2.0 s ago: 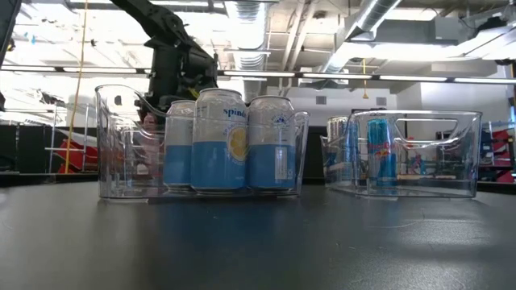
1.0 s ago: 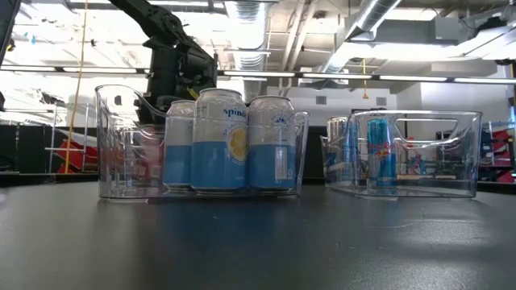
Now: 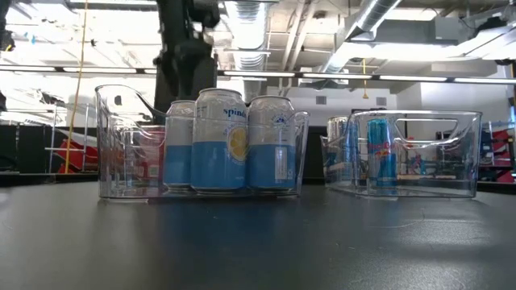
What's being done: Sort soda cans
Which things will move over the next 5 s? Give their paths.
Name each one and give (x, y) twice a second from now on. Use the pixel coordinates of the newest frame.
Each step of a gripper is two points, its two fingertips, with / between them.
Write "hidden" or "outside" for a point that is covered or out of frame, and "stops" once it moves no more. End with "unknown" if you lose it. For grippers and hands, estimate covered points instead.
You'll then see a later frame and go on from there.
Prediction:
silver and blue Red Bull can: hidden hidden hidden hidden hidden hidden (324, 3) (350, 35) (369, 87) (358, 126) (355, 144)
robot's left gripper: (175, 97)/(185, 95) (181, 10)/outside outside outside outside outside outside outside outside stops
robot's right gripper: outside outside outside outside outside outside outside (353, 19)/(352, 31) (368, 95)/(370, 98) (348, 123)/(353, 124) (341, 154)/(350, 152)

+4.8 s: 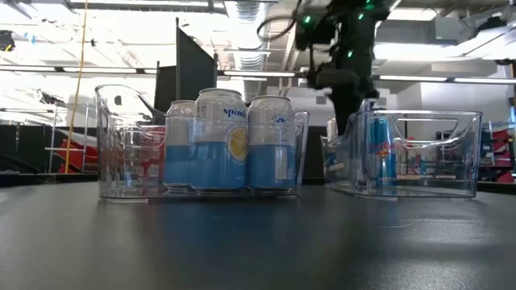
silver and blue Red Bull can: (356, 141) (354, 148) (349, 150) stops
robot's left gripper: outside outside (132, 1)/outside (132, 1)/outside (132, 1)/outside (132, 2)/outside (138, 15)/(151, 11) (151, 28)/(171, 24) (163, 36)/(185, 38) stops
robot's right gripper: (343, 138)/(351, 138) (337, 151)/(346, 150) (331, 136)/(344, 137) (329, 128)/(344, 130) (331, 94)/(345, 98) (426, 38)/(419, 57) outside outside outside outside outside

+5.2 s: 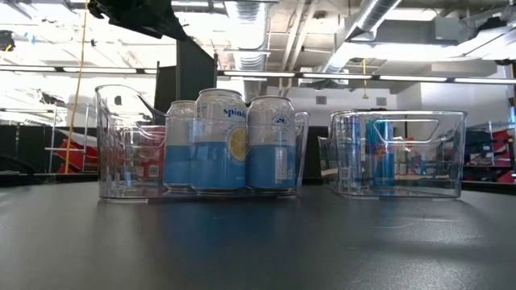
silver and blue Red Bull can: hidden hidden hidden (393, 50) (399, 89) (393, 125) (392, 147) (389, 150) (388, 151) (384, 151) (383, 151)
robot's left gripper: (163, 36)/(185, 40) (164, 38)/(184, 43) (165, 40)/(182, 48) (164, 45)/(180, 52) (147, 44)/(161, 48) (143, 48)/(156, 53) stops
robot's right gripper: outside outside outside (401, 21)/(403, 36) (395, 90)/(399, 92) (390, 123)/(396, 124) (386, 139)/(395, 139) (379, 144)/(389, 145) (378, 145)/(389, 145) (374, 133)/(386, 135) (366, 99)/(377, 102)

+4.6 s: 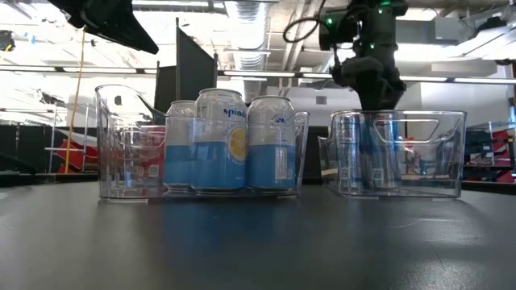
clear plastic bin: (200, 148) (200, 148) (200, 148) (200, 148) (202, 148) (211, 148) (219, 148) (227, 148) (231, 147) stops
white and blue Spindrift can: (183, 146) (183, 146) (183, 146) (183, 146) (185, 146) (193, 146) (202, 146) (209, 146) (212, 146) (214, 146) (217, 146)
white and blue Spindrift can: (219, 142) (219, 142) (219, 142) (219, 142) (221, 142) (231, 142) (240, 142) (249, 143) (257, 143) (259, 143) (263, 143)
white and blue Spindrift can: (271, 144) (271, 144) (271, 144) (271, 144) (272, 144) (280, 145) (288, 145) (296, 146) (301, 146) stops
robot's left gripper: (143, 48)/(156, 53) (143, 48)/(156, 53) (123, 80)/(127, 83) (87, 98)/(89, 102) (82, 138)/(82, 138) (105, 138)/(105, 138) (130, 129)/(130, 129) (140, 122)/(140, 122) (144, 114)/(144, 114) (86, 160)/(85, 160) (135, 144)/(135, 144)
robot's right gripper: (370, 127)/(382, 129) (359, 90)/(371, 93) (321, 27)/(327, 44) outside outside outside stops

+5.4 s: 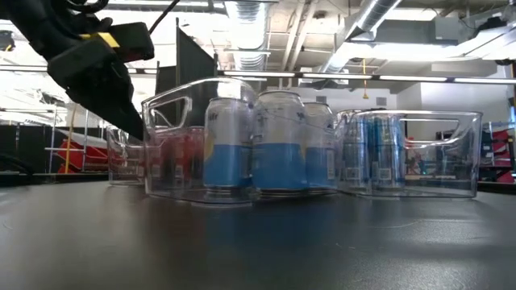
clear plastic bin: (239, 146) (242, 145) (244, 145) (240, 145) (233, 145) (227, 146) (220, 147) stops
white and blue Spindrift can: (228, 146) (229, 146) (229, 146) (226, 146) (220, 147) (215, 148) (210, 148) (206, 149) stops
white and blue Spindrift can: (279, 143) (281, 143) (283, 143) (280, 143) (275, 145) (269, 146) (261, 147) (259, 147) stops
white and blue Spindrift can: (314, 147) (316, 147) (317, 147) (311, 148) (297, 149) (284, 149) (270, 150) hidden hidden hidden hidden
robot's left gripper: (148, 137)/(148, 137) (150, 135)/(150, 135) (150, 135)/(149, 135) (152, 132)/(151, 131) (150, 133)/(149, 132) (149, 134)/(149, 133) (149, 132)/(149, 131) (148, 133)/(147, 133) (145, 131)/(144, 131) (115, 127)/(114, 126) (137, 108)/(135, 107)
robot's right gripper: outside (361, 56)/(361, 56) (319, 158)/(319, 157) (301, 161)/(301, 161) (293, 162)/(294, 162) (290, 163)/(290, 163) (287, 163)/(287, 163) (285, 161)/(285, 161) (306, 161)/(306, 161) (333, 154)/(333, 154) (254, 93)/(254, 93)

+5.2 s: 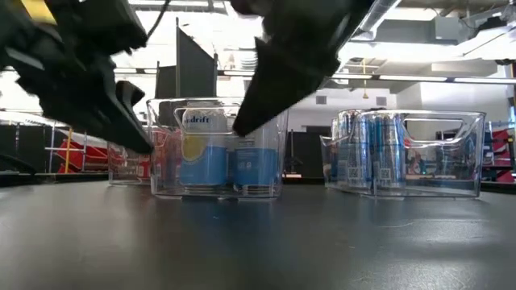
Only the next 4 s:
clear plastic bin: (218, 148) (223, 150) (229, 154) (233, 156) stops
white and blue Spindrift can: (204, 149) (208, 151) (217, 154) (221, 155) stops
robot's left gripper: (149, 145)/(148, 145) (183, 161)/(183, 161) (200, 163)/(200, 163) (204, 165)/(205, 165) (214, 96)/(214, 95) (180, 23)/(179, 22) (160, 2)/(159, 0) (161, 12)/(161, 11) (167, 24)/(167, 23)
robot's right gripper: (242, 129)/(242, 129) (248, 158)/(249, 158) (260, 168)/(260, 168) (266, 170)/(266, 170) (282, 126)/(282, 126) outside (494, 15)/(494, 15) outside (443, 57)/(443, 57)

